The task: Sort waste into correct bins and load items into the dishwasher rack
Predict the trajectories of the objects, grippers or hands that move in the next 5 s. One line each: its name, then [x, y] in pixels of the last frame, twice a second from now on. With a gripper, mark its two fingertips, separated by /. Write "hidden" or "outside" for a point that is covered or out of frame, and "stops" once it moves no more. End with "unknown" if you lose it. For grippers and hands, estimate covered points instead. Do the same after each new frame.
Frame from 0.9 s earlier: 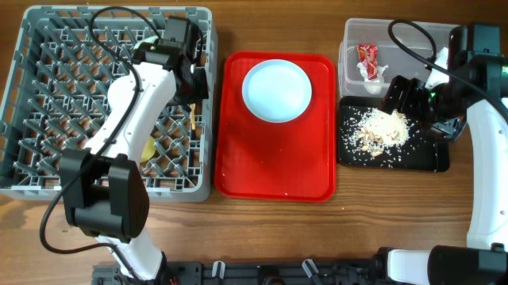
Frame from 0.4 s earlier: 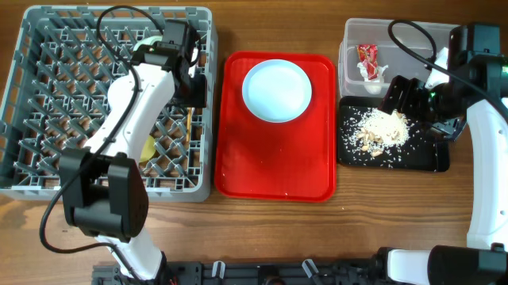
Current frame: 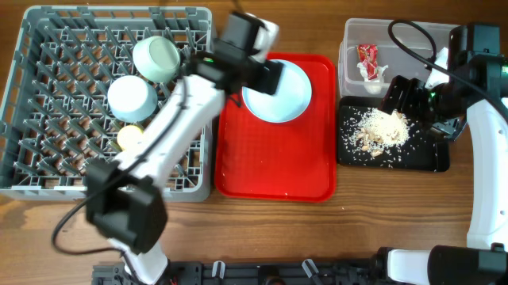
light blue plate: [276, 90] [275, 89] [270, 86] [245, 82] [229, 78] [213, 74] [202, 72] stops
robot's left gripper: [251, 64]/[282, 78] [284, 111]/[298, 127] [285, 117]/[286, 117] [278, 94]/[278, 94] [238, 55]/[238, 55] [206, 54]/[209, 52] [145, 91]/[184, 76] [145, 136]/[187, 125] [142, 160]/[185, 153] stops
robot's right gripper: [380, 107]/[421, 126] [380, 107]/[421, 126] [380, 107]/[421, 126] [380, 107]/[421, 126] [380, 109]/[421, 128] [380, 109]/[421, 128] [347, 58]/[387, 65] [346, 105]/[388, 111] [363, 150]/[407, 154] [371, 146]/[417, 142] [356, 147]/[399, 142]

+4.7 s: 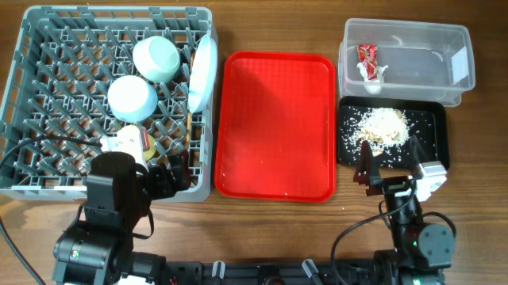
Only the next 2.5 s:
robot's left gripper: [143, 160]/[185, 153] [143, 160]/[185, 153] [132, 157]/[174, 149] [133, 147]/[174, 147] [139, 151]/[180, 152] [139, 151]/[180, 152]
robot's right gripper: [366, 141]/[412, 135] [356, 147]/[399, 142] stops

